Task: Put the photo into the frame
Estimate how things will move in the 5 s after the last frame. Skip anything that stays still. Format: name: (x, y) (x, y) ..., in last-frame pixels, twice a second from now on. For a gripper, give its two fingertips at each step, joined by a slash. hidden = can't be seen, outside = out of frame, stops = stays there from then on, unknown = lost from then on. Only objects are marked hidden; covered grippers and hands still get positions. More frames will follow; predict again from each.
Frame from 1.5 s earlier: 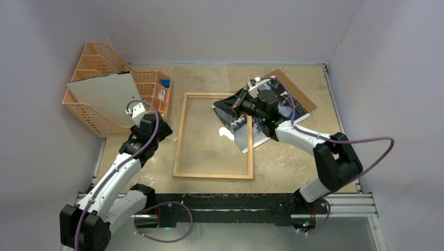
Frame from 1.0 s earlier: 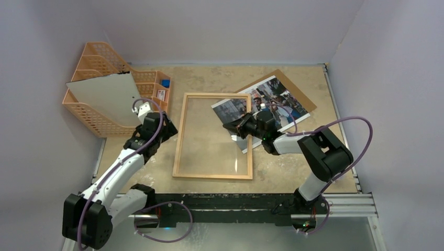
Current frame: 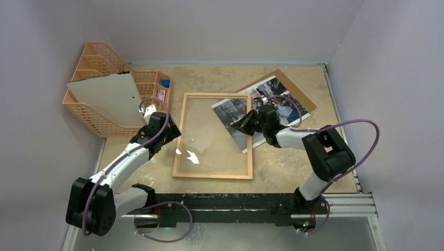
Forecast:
robot's left gripper: (162, 138)/(177, 130) (165, 140)/(179, 133) (167, 140)/(180, 134) (167, 140)/(180, 134) (170, 142)/(182, 136) stops
robot's right gripper: (232, 125)/(232, 125) (232, 126)/(232, 126) (234, 128)/(234, 128) (234, 127)/(234, 127) (231, 123)/(231, 123) (228, 124)/(228, 124) (227, 122)/(227, 122) (226, 122)/(228, 123) (227, 120)/(235, 124) (237, 117)/(246, 121) (236, 125)/(241, 127)

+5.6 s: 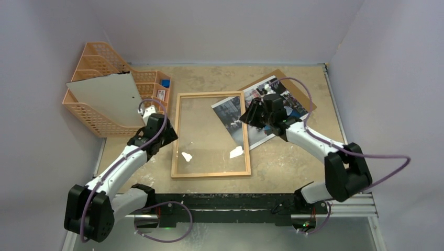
printed photo: (261, 112) (261, 112) (261, 112) (260, 112) (259, 111) (257, 111) (256, 110) (255, 109) (264, 102) (283, 82) (266, 77)
robot's left gripper: (162, 140)/(173, 134) (162, 134)/(176, 128) (168, 136)/(181, 131) (165, 132)/(178, 127) (164, 132)/(178, 126) (167, 132)/(180, 126) (167, 132)/(180, 126) (168, 132)/(181, 126) (167, 131)/(180, 125) (165, 131)/(181, 124) (171, 115)/(186, 111)
robot's right gripper: (241, 118)/(248, 120) (281, 118)/(288, 124) (285, 127)/(290, 134) (284, 122)/(288, 129) (281, 125)/(283, 129) (281, 121)/(282, 123) (277, 119)/(278, 121) (270, 115)/(270, 117) (280, 100)/(280, 100) (290, 73)/(290, 73) (271, 78)/(271, 78)

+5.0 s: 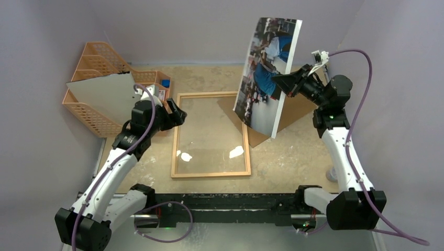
printed photo: (267, 76) (247, 82) (264, 82) (273, 91) (240, 113) (230, 121) (228, 125) (228, 129) (230, 131) (231, 132) (224, 133)
robot's left gripper: (170, 118)/(185, 113) (179, 96)/(193, 94) (197, 97)/(209, 95) (201, 96)/(212, 93) (187, 103)/(200, 97) (181, 110)/(197, 102) (189, 106)/(203, 97) (187, 102)/(201, 91) (194, 105)/(200, 100) (195, 111)/(198, 109) (193, 110)/(194, 110)
robot's right gripper: (272, 77)/(272, 77) (266, 83)/(266, 83) (277, 76)/(277, 76) (275, 81)/(275, 81) (231, 106)/(231, 106) (214, 110)/(214, 110) (208, 118)/(208, 118) (205, 122)/(205, 122) (204, 129)/(204, 129) (204, 129)/(205, 128) (194, 134)/(207, 127)

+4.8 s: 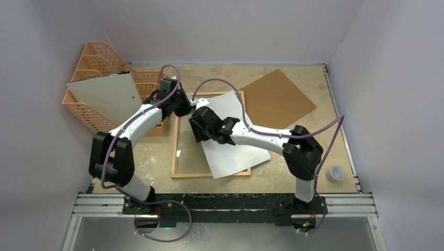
printed photo: (228, 134) (219, 132) (220, 121) (221, 109) (223, 97) (221, 92) (220, 90) (215, 103) (209, 133) stops
robot's left gripper: (194, 111)/(195, 110) (196, 103)/(197, 102) (201, 100)/(202, 100) (205, 98)/(205, 99) (198, 87)/(199, 87) (195, 83)/(195, 84) (188, 85)/(188, 86) (190, 70)/(191, 71) (189, 102)/(190, 101) (196, 104)/(196, 104) (195, 101)/(199, 101)
robot's right gripper: (197, 135)/(206, 130) (217, 110)/(230, 108) (246, 107)/(260, 109) (251, 104)/(264, 101) (249, 111)/(257, 102) (253, 105)/(263, 94) (249, 108)/(256, 91) (251, 98)/(260, 89) (254, 101)/(265, 96) (254, 103)/(265, 99) (254, 104)/(264, 101)

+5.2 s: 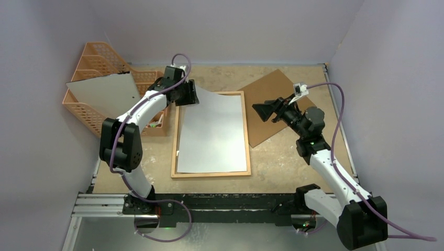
robot's left gripper: (189, 103)/(198, 102) (172, 107)/(188, 105) (197, 86)/(213, 86) (239, 85)/(252, 84) (247, 78)/(261, 79) (245, 81)/(259, 86) (245, 85)/(257, 89) (241, 83)/(252, 84) (245, 86)/(253, 88) stops
robot's right gripper: (254, 104)/(265, 101) (257, 106)/(268, 107) (267, 110)/(280, 118) (264, 121)/(274, 128) (265, 127)/(275, 135) (268, 132)/(279, 142) (278, 123)/(286, 135) (277, 118)/(284, 129) (275, 116)/(282, 126) stops

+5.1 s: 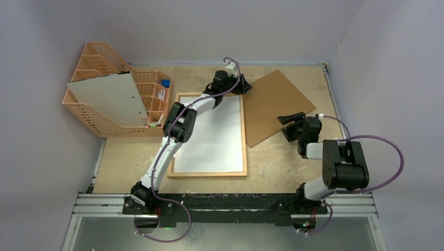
printed photo: (208, 135) (211, 141) (208, 143) (207, 145) (205, 145) stops
wooden picture frame: (208, 135) (211, 141) (208, 143) (207, 145) (205, 145) stops
brown backing board: (266, 107) (271, 115) (275, 123) (275, 123) (276, 122) (276, 122) (274, 117) (274, 110) (273, 103) (275, 101) (278, 103)
robot's left gripper: (246, 87)/(253, 89) (251, 95)/(257, 97) (252, 98)/(260, 100) (247, 103)/(254, 104) (253, 129)/(260, 129) (249, 127)/(256, 127) (245, 124)/(255, 124) (245, 118)/(256, 118) (239, 96)/(253, 97) (241, 92)/(253, 93) (250, 97)/(259, 100)
robot's right gripper: (279, 117)/(282, 127) (293, 99)/(301, 108) (270, 109)/(277, 115) (251, 141)/(253, 142) (246, 146)/(248, 147) (246, 156)/(248, 156) (250, 145)/(253, 147) (277, 133)/(280, 136) (289, 117)/(297, 126) (295, 118)/(304, 128) (298, 113)/(306, 123)

